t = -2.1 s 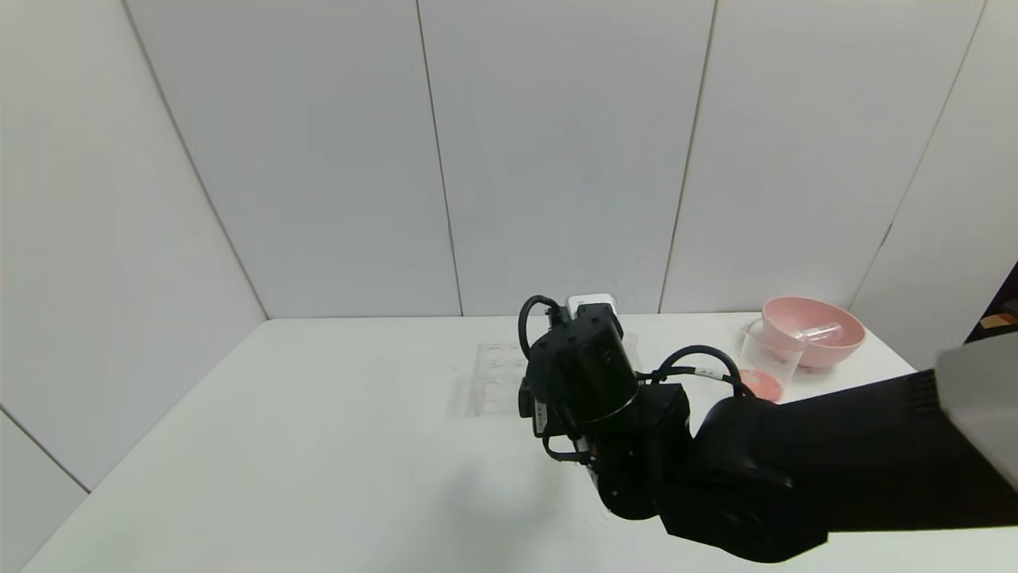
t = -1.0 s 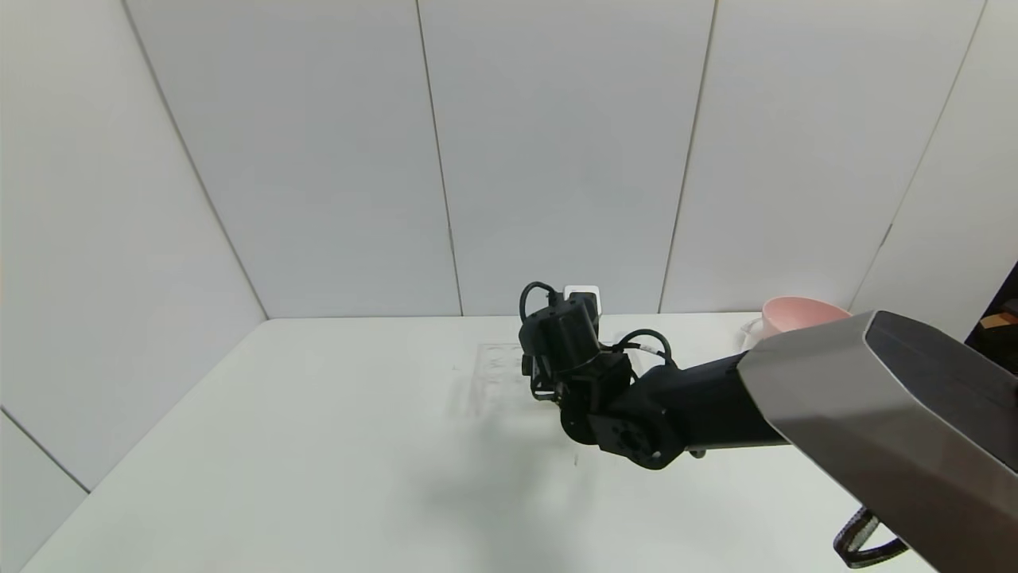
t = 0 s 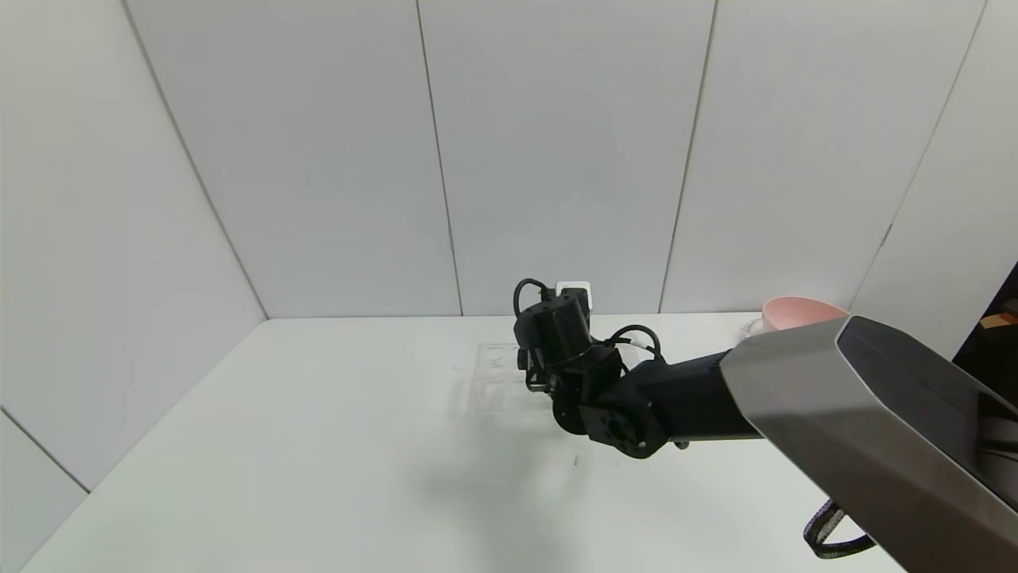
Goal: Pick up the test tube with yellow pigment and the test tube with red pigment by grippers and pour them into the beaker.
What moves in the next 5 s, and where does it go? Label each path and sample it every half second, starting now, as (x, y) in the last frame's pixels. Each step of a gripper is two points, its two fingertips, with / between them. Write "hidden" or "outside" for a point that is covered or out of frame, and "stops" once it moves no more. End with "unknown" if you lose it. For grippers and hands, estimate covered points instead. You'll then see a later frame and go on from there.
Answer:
test tube with yellow pigment: hidden hidden hidden hidden hidden (576, 333) (590, 345) (667, 353) (753, 361) (835, 367) (859, 356)
robot's right gripper: (534, 344)/(598, 345) (542, 346)/(595, 347) (561, 345)/(580, 345) (561, 344)/(580, 345) (563, 333)/(582, 334) (565, 310)/(585, 310) (576, 316)/(598, 316) (603, 359)/(625, 354) (713, 362)/(732, 353) (812, 341)/(832, 335) (834, 303)/(853, 302)

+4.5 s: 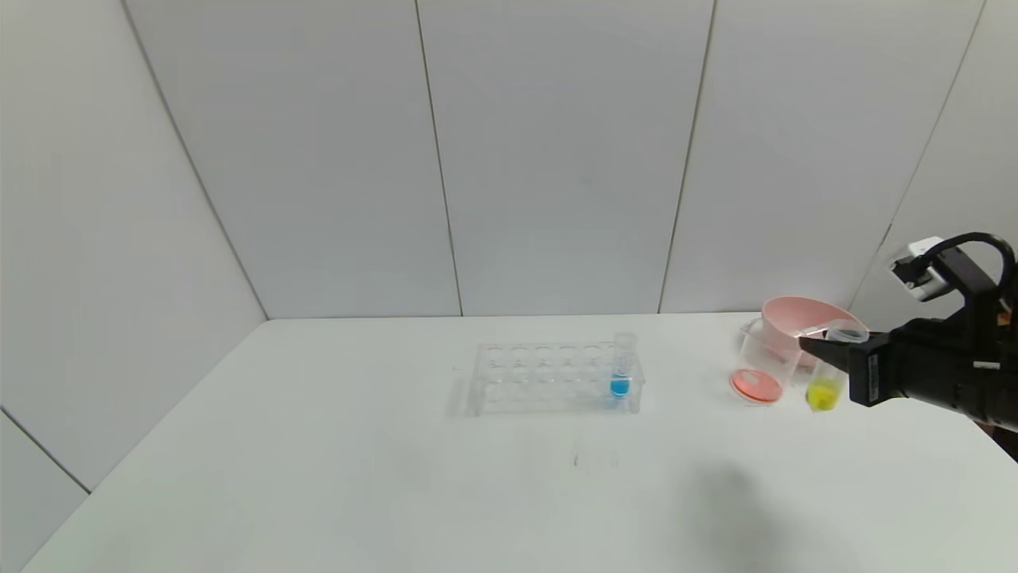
test tube with yellow pigment: (833, 368) (857, 356) (881, 345) (894, 336) (885, 333) (873, 327) (849, 310) (840, 298) (837, 297) (836, 299) (843, 304)
robot's right gripper: (809, 344)/(829, 338) (831, 304)/(849, 302) (876, 313)/(894, 309) (863, 315)/(877, 308) (843, 329)/(853, 318) (846, 321)/(855, 308) (819, 310)/(827, 296) (814, 296)/(820, 281) (812, 299)/(817, 282) (809, 306)/(812, 289) (815, 314)/(816, 297)

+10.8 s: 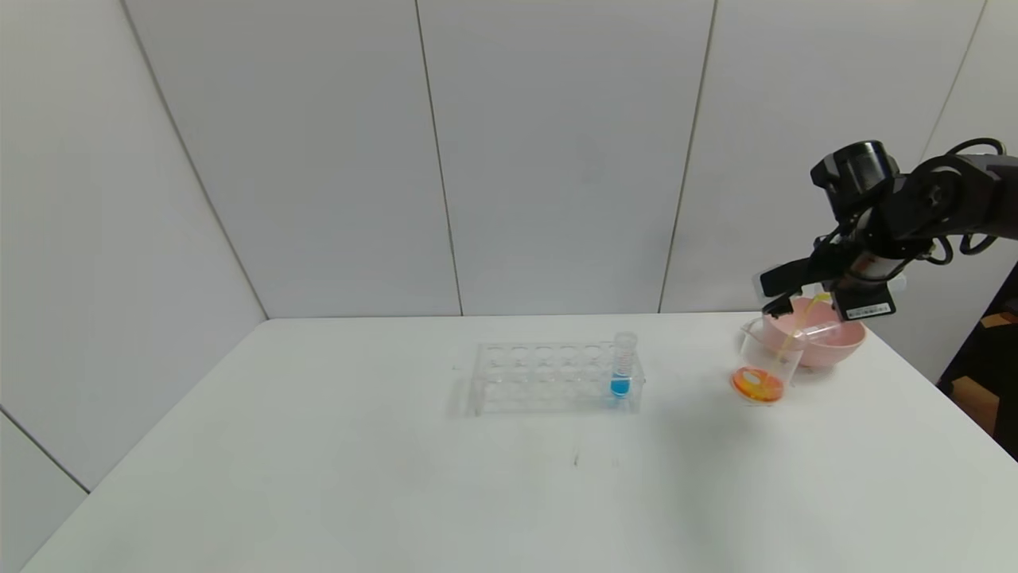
test tube with yellow pigment: (856, 288) (855, 281) (855, 273) (856, 264) (877, 243) (898, 221) (909, 211) (892, 230) (876, 250) (859, 266) (840, 275)
robot's right gripper: (838, 304)/(831, 286) (845, 296)/(836, 277) (847, 291)/(838, 272) (820, 290)/(817, 270) (810, 274)/(821, 260) (849, 225)/(867, 217) (909, 179)/(932, 179) (898, 178)/(921, 179) (865, 216)/(887, 216) (849, 242)/(870, 243) (835, 244)/(854, 245)

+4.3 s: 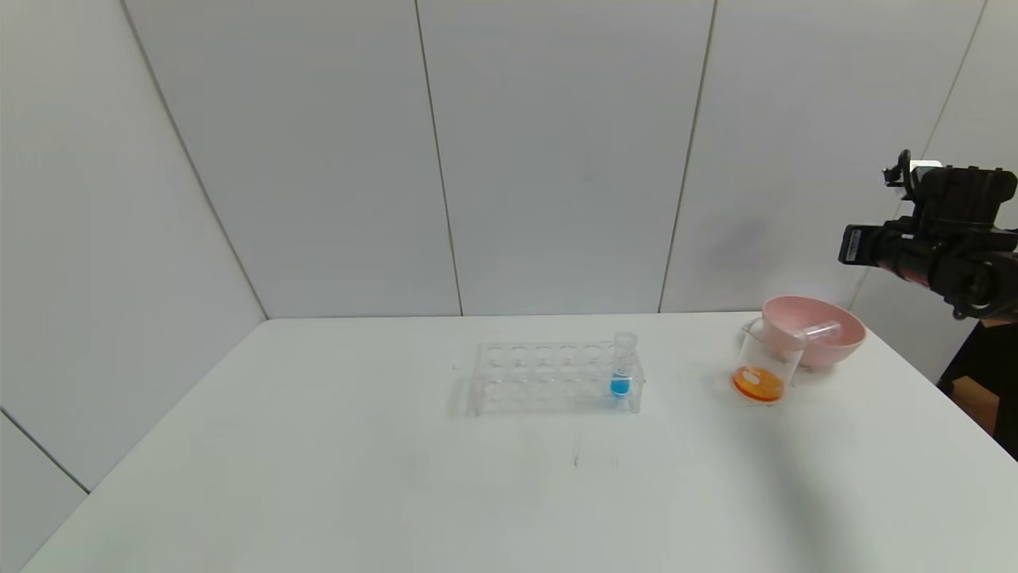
test tube with yellow pigment: (865, 263) (846, 272) (827, 281) (811, 290) (804, 306) (794, 330) stops
robot's right gripper: (852, 236)/(873, 237) (840, 243)/(860, 245) (817, 245)/(836, 247) (806, 261)/(824, 263) (796, 263)/(833, 266) (792, 262)/(845, 267) (757, 258)/(816, 261) (729, 256)/(793, 258) (774, 239)/(854, 241) (922, 216)/outside outside

